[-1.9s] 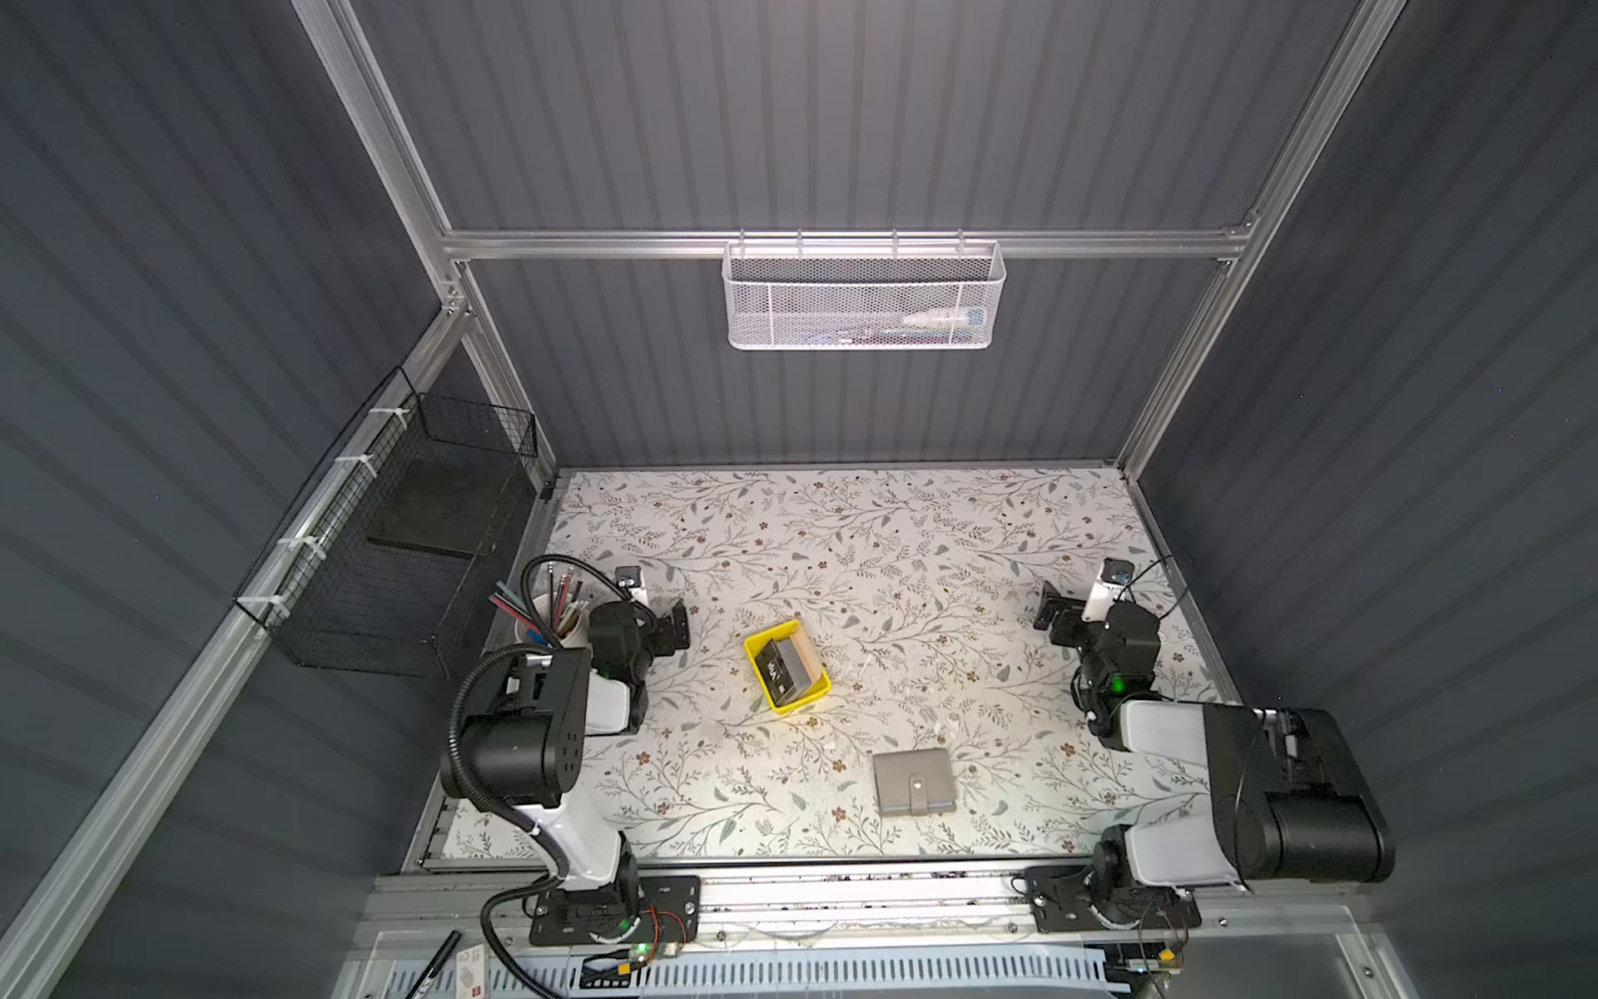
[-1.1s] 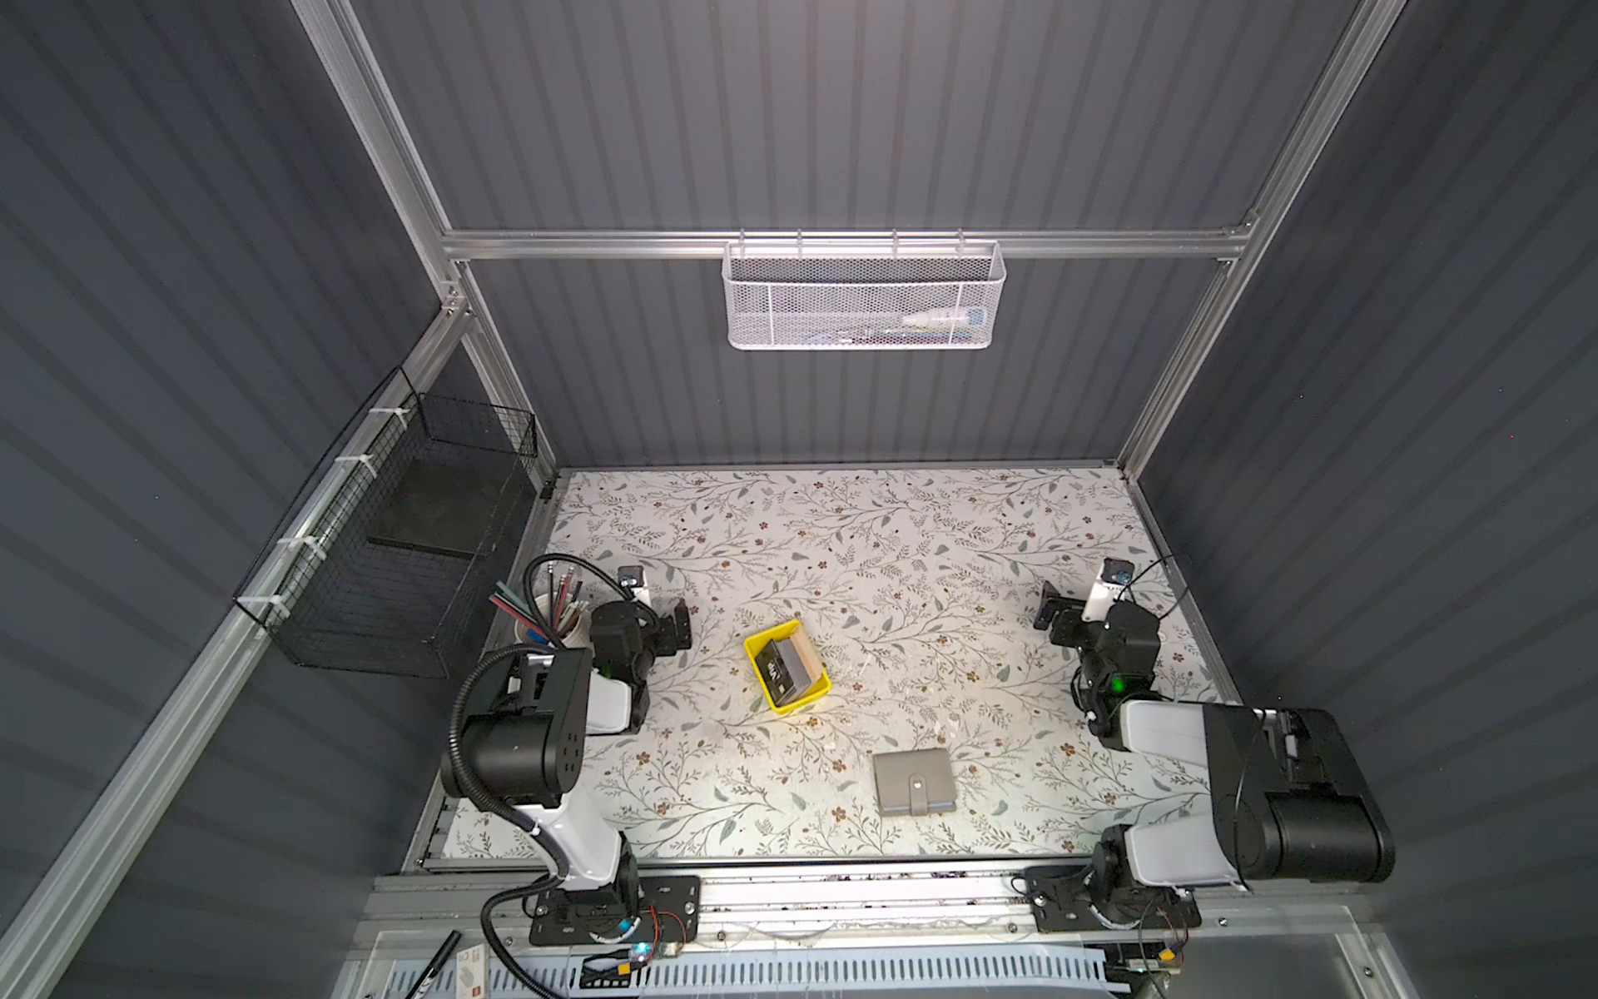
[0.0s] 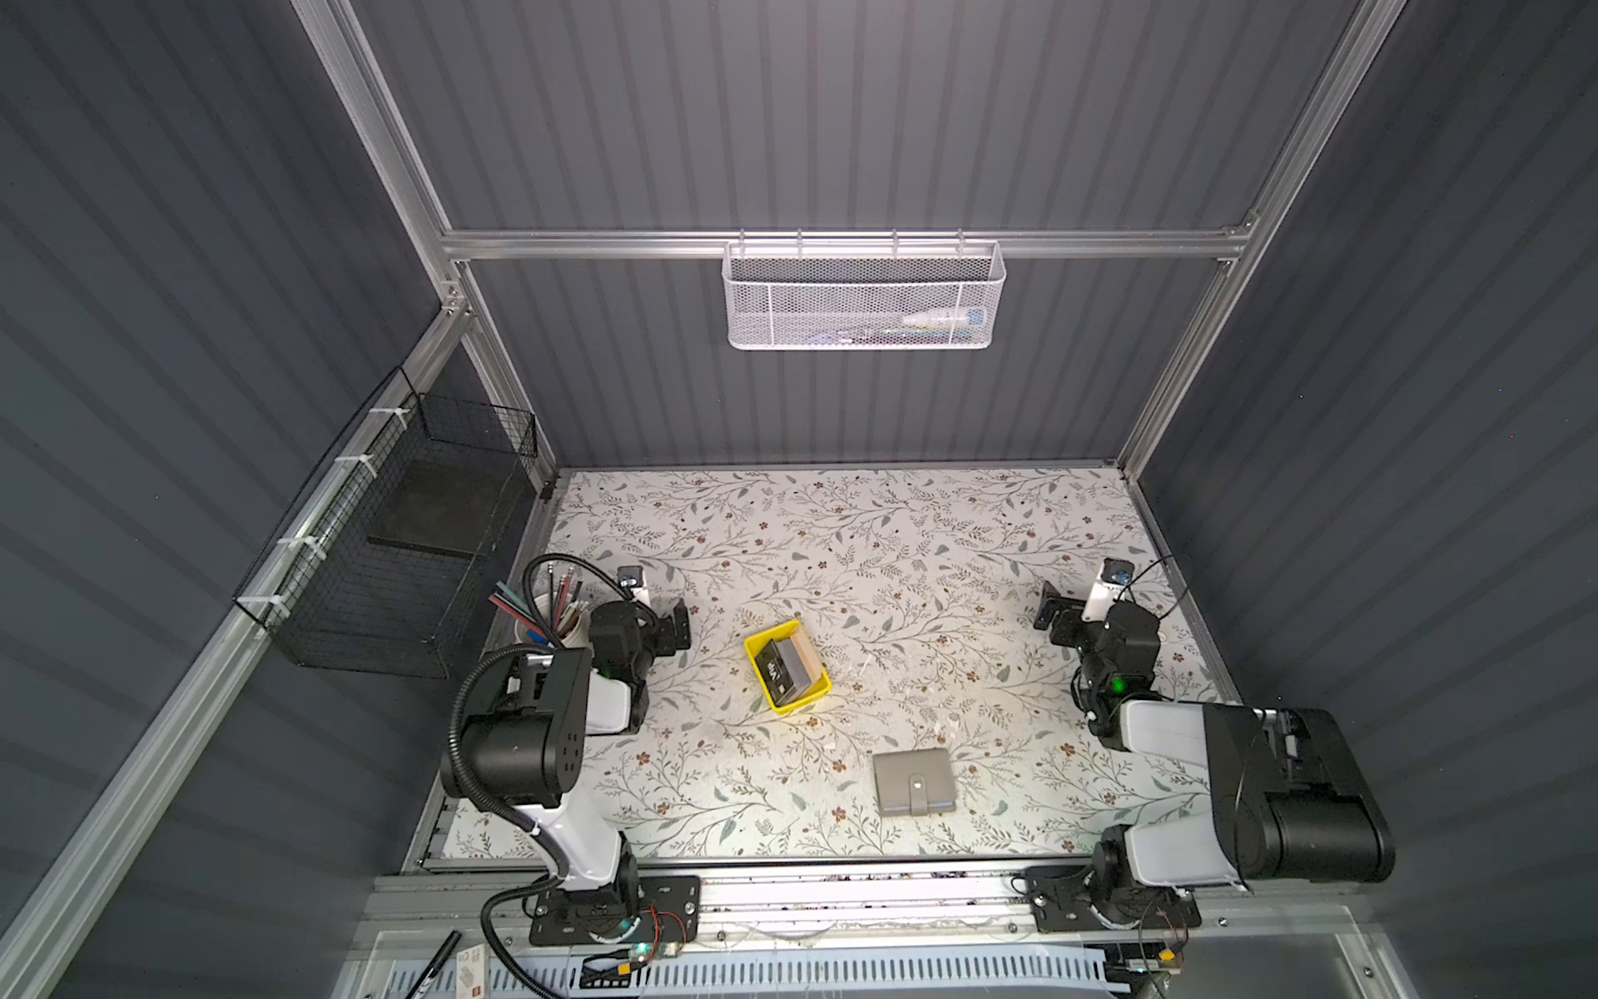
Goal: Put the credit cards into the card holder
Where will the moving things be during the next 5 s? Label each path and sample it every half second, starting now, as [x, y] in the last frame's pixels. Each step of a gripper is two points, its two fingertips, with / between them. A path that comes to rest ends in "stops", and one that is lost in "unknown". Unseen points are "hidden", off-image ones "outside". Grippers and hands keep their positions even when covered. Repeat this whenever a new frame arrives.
robot's left gripper: [625, 606]/[682, 604] [625, 605]/[682, 603] [622, 597]/[680, 594] [682, 588]/[740, 586] [779, 675]/[835, 683] [848, 727]/[903, 744] [851, 717]/[904, 728] [856, 713]/[897, 721] [855, 728]/[894, 735] [853, 753]/[889, 755] [860, 764]/[896, 766]
robot's right gripper: [1051, 582]/[1112, 589] [1051, 582]/[1112, 589] [1059, 574]/[1121, 583] [1020, 586]/[1082, 597] [965, 702]/[1009, 711] [944, 776]/[969, 782] [933, 799]/[954, 807] [922, 789]/[941, 798] [933, 756]/[949, 765] [922, 772]/[942, 778] [921, 793]/[942, 801]

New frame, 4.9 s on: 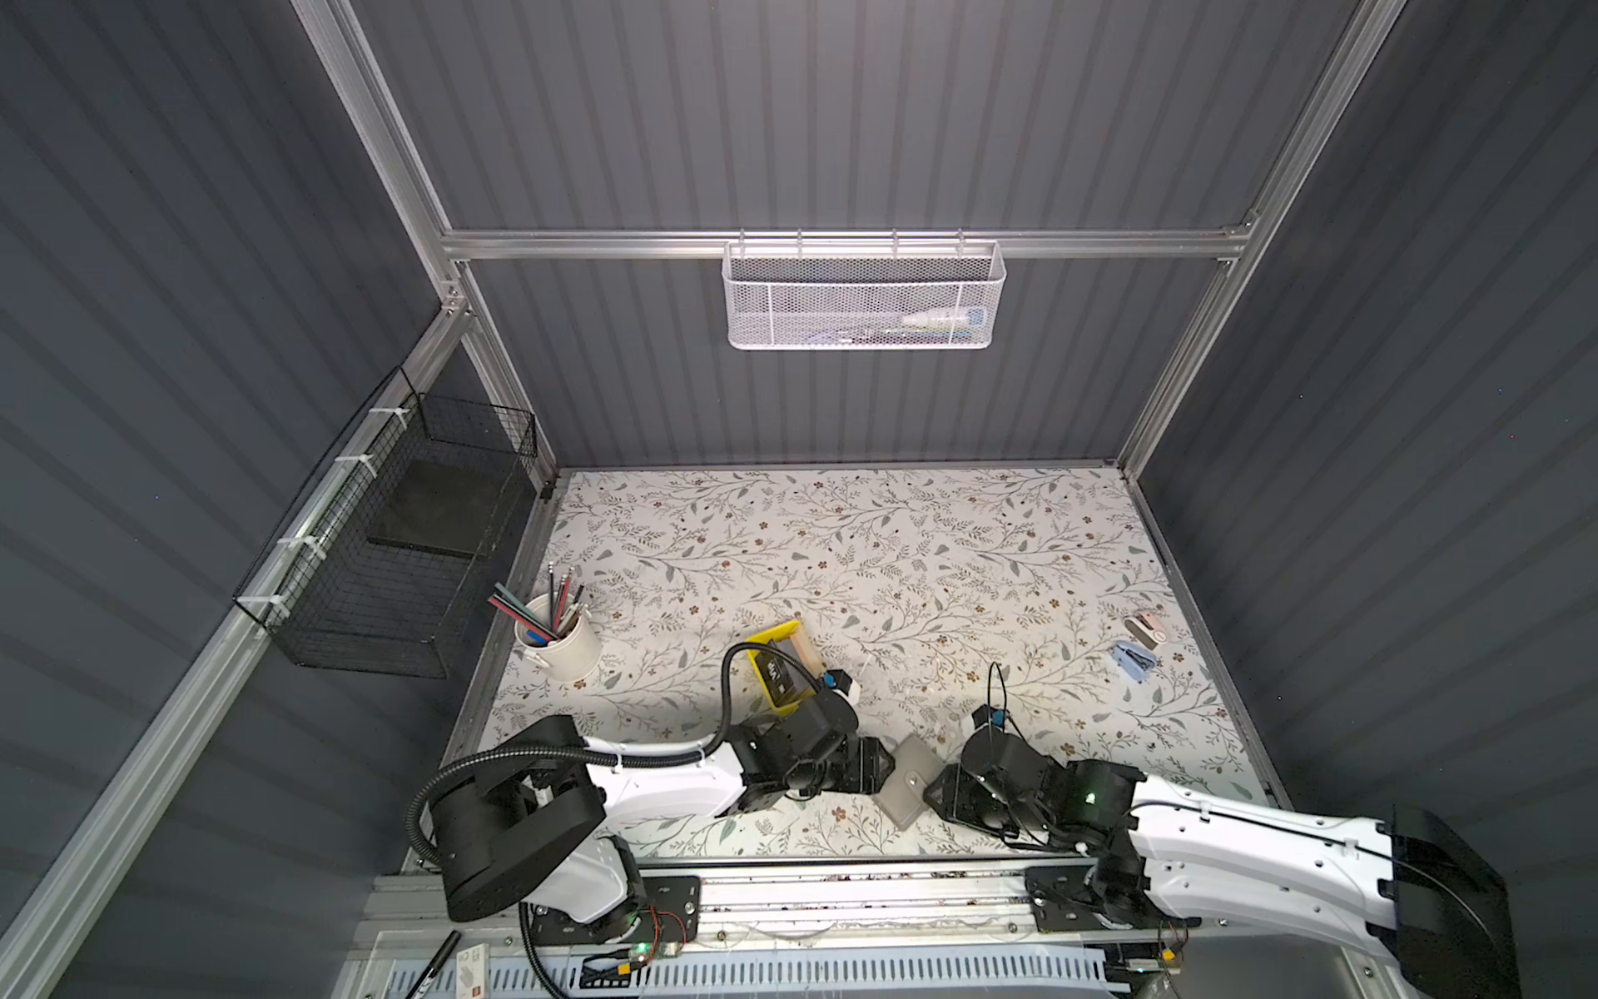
grey card holder: [911, 779] [911, 777] [904, 764] [904, 764] [909, 762] [910, 759] [912, 757] [915, 755] [909, 732] [895, 702] [890, 690]
robot's left gripper: [857, 763]/[894, 766] [872, 770]/[908, 772] [868, 776]/[902, 773] [860, 775]/[892, 772] [877, 773]/[909, 770] [893, 772]/[918, 768] [902, 773]/[916, 769] [914, 774]/[919, 772] [918, 743]/[922, 742] [897, 720]/[902, 721] [886, 708]/[892, 708]
robot's right gripper: [922, 793]/[943, 800] [922, 775]/[940, 783] [917, 747]/[938, 755] [927, 773]/[948, 779] [917, 777]/[934, 781] [923, 775]/[934, 779] [923, 774]/[933, 777] [932, 772]/[945, 776] [927, 732]/[944, 736] [913, 694]/[933, 697] [908, 691]/[927, 694]

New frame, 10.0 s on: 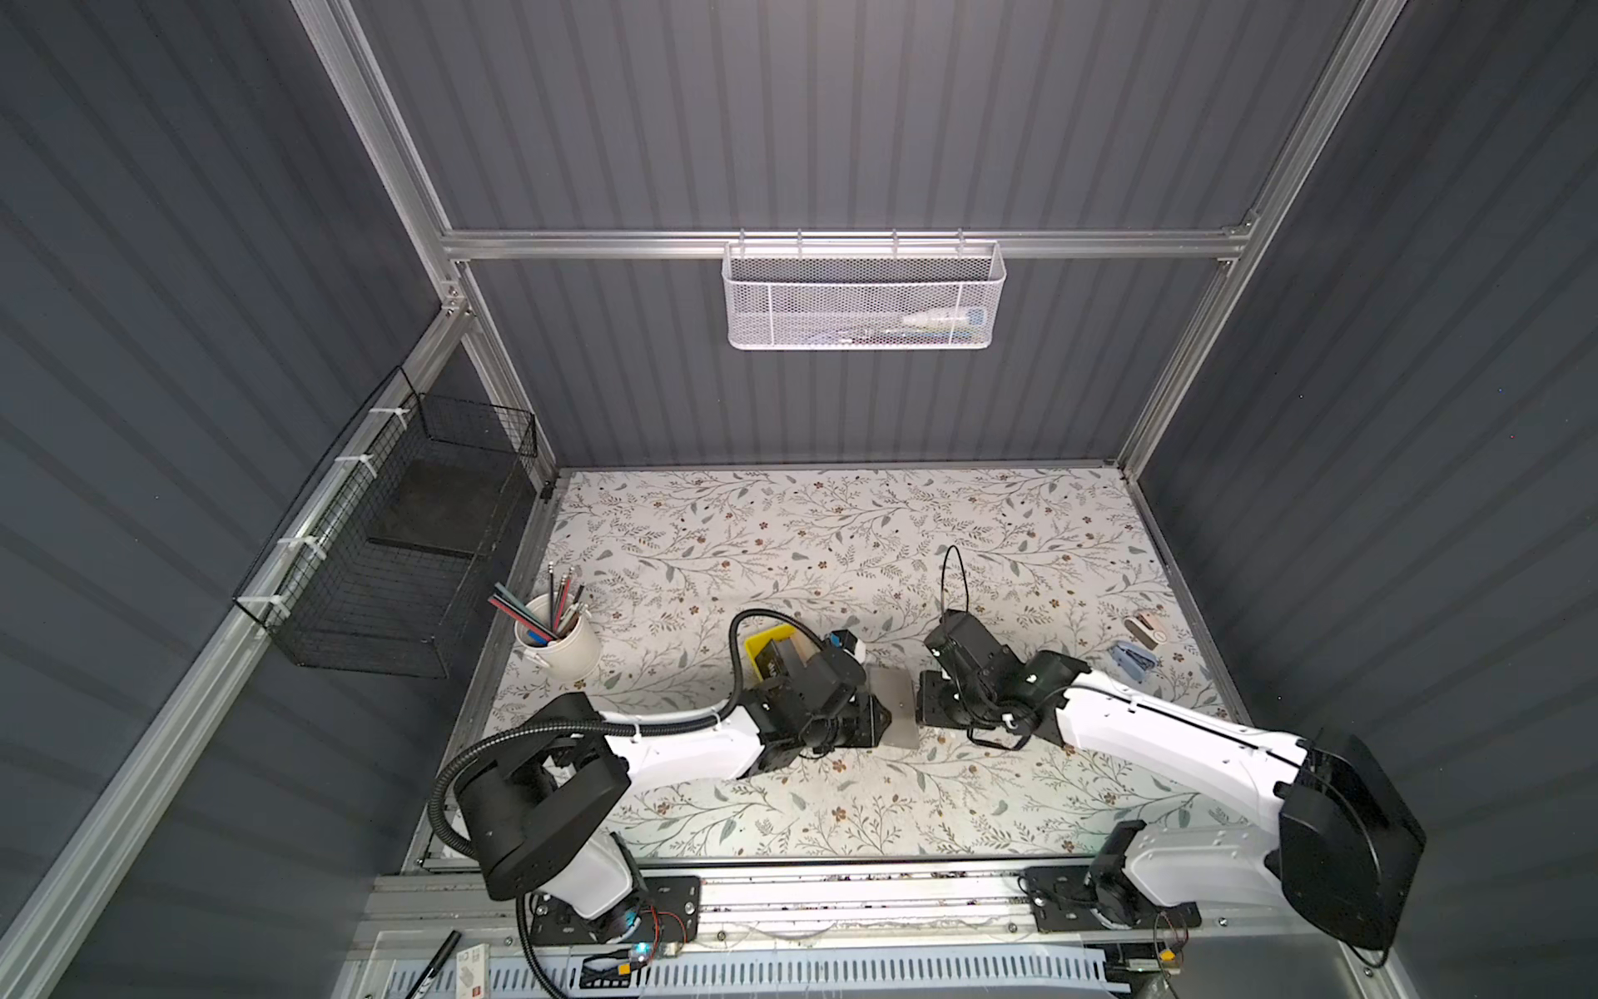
robot's right gripper: [921, 700]/[921, 700] [926, 698]/[926, 698] [928, 690]/[928, 690] [931, 688]/[931, 688] [937, 687]/[938, 687] [945, 686]/[946, 686] [948, 696]/[951, 696] [943, 704]/[954, 705] [922, 693]/[936, 695] [898, 700]/[905, 701] [891, 713]/[898, 713]

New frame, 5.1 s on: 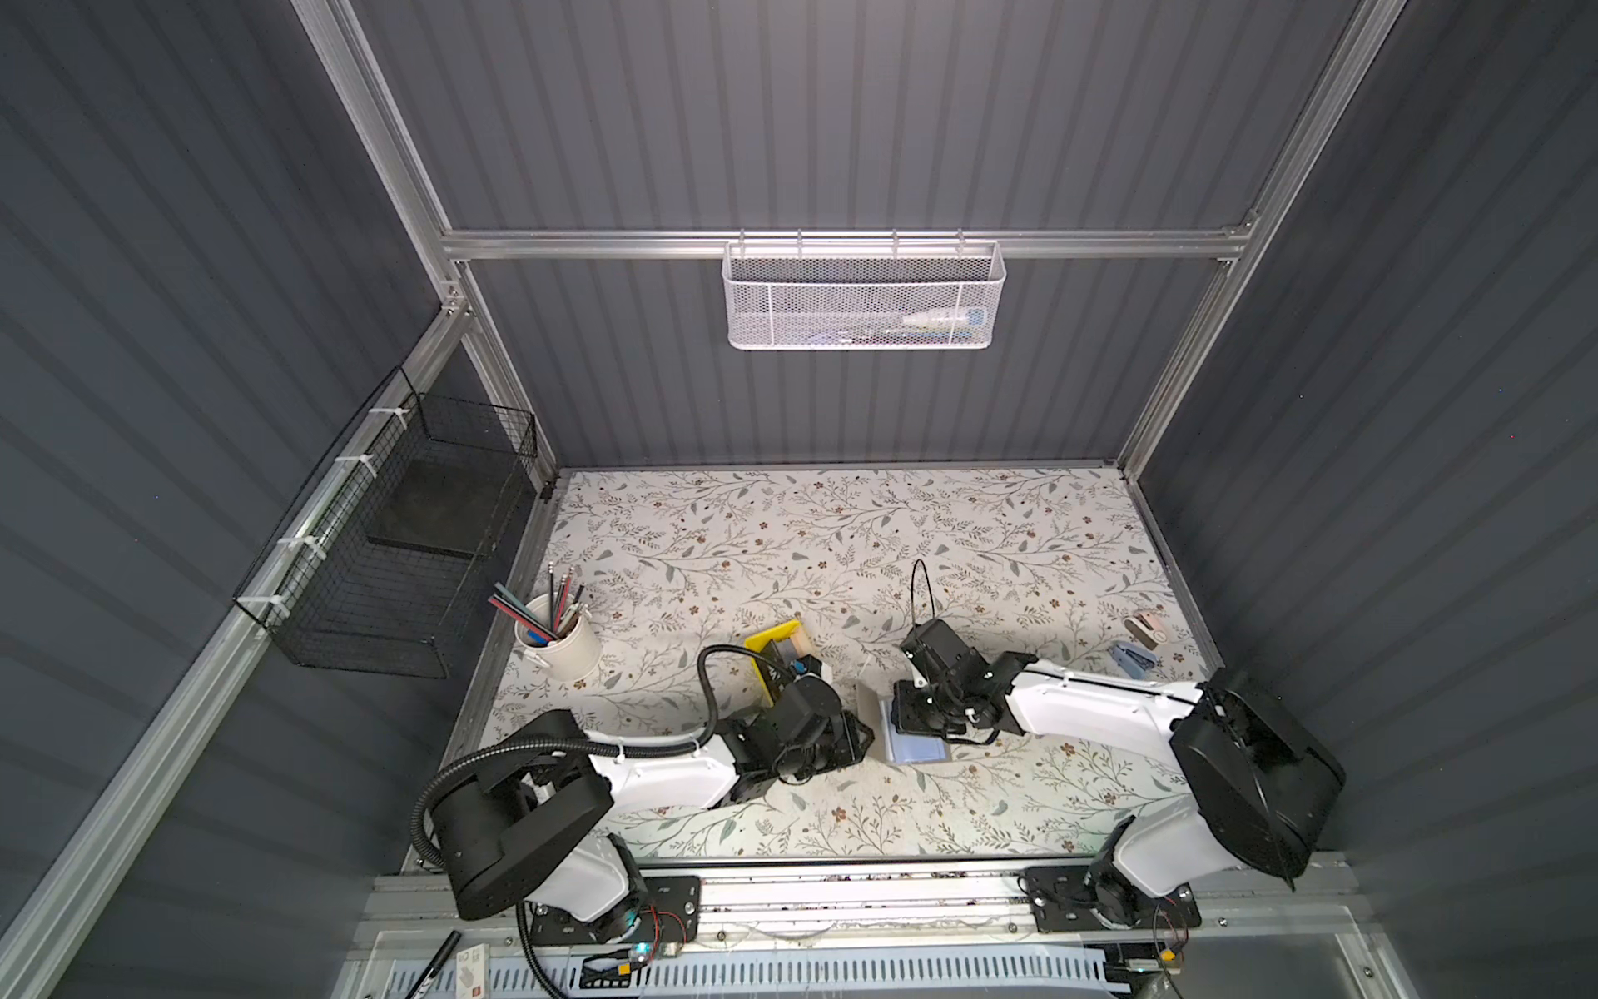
robot's right gripper: [890, 714]/[897, 714] [885, 718]/[891, 718] [872, 707]/[876, 707] [859, 717]/[862, 717] [859, 724]/[862, 724] [860, 721]/[863, 722] [891, 708]/[896, 709] [915, 728]/[921, 729] [907, 716]/[913, 716] [896, 728]/[902, 728] [896, 730]/[902, 730]

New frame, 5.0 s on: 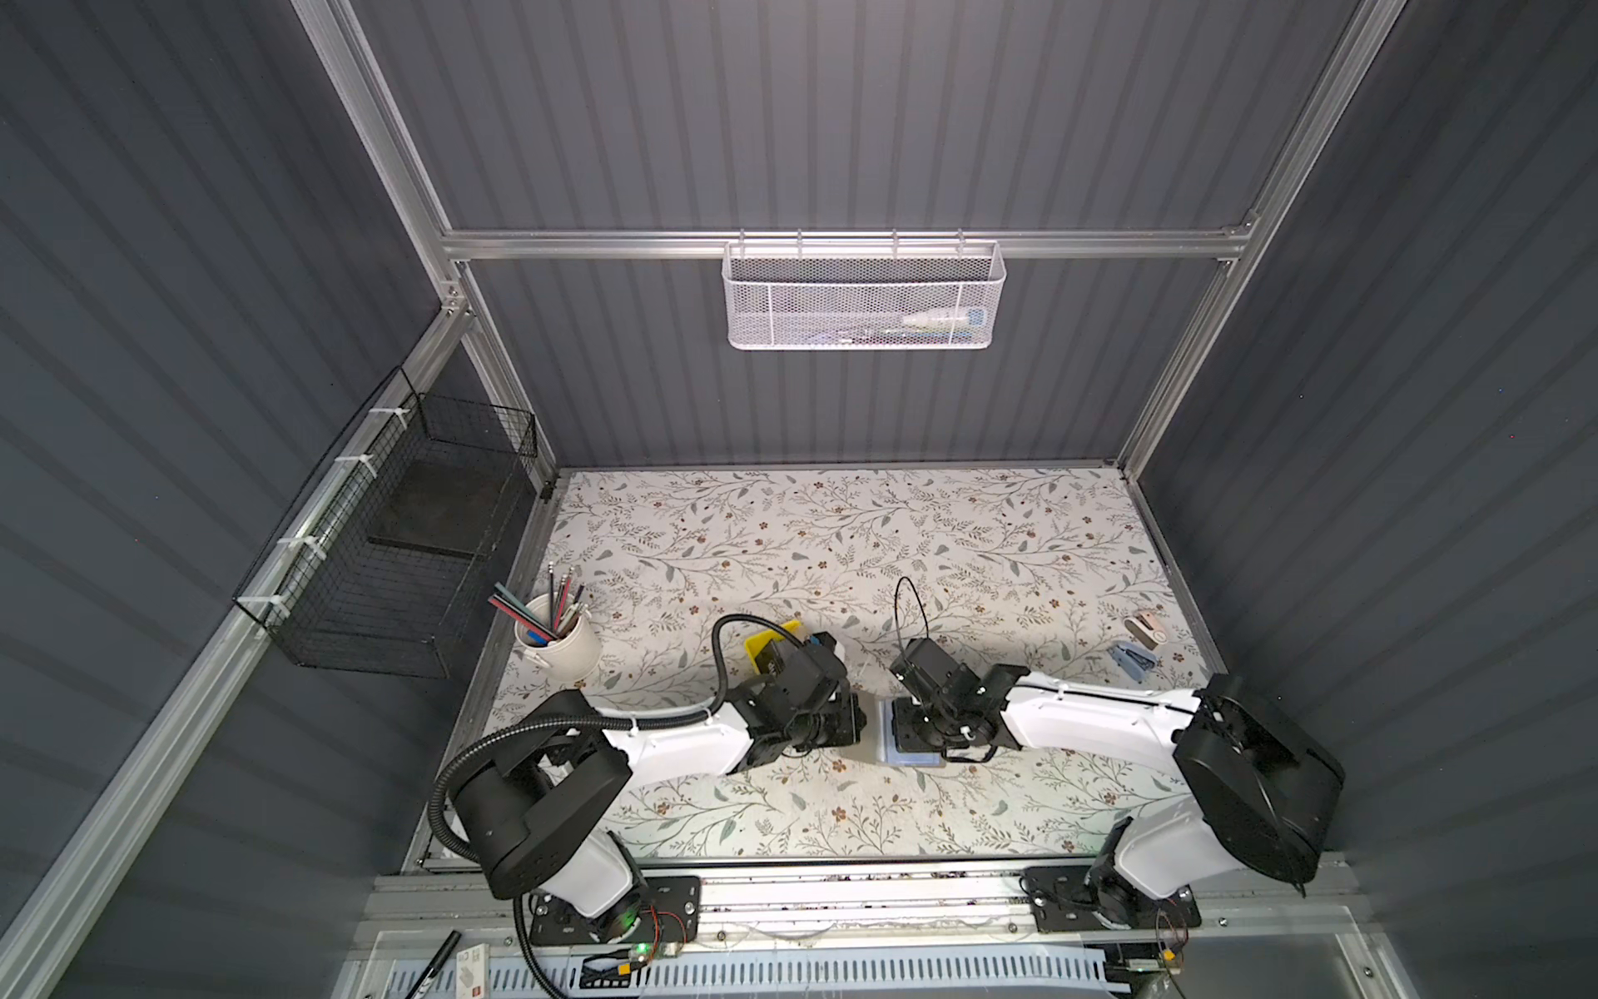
robot's left gripper: [859, 720]/[864, 719] [850, 722]/[855, 721] [852, 734]/[859, 733] [851, 733]/[858, 733] [853, 730]/[860, 729] [856, 726]/[863, 726] [859, 736]/[867, 735] [854, 743]/[862, 742] [859, 725]/[866, 724] [828, 693]/[835, 692] [783, 682]/[790, 680]
robot's right gripper: [896, 730]/[902, 730] [903, 732]/[908, 732] [921, 737]/[928, 738] [916, 733]/[922, 733] [907, 742]/[914, 742] [899, 722]/[906, 722] [900, 729]/[907, 729] [902, 707]/[909, 707] [899, 703]/[909, 704] [871, 678]/[886, 678] [811, 655]/[844, 652]

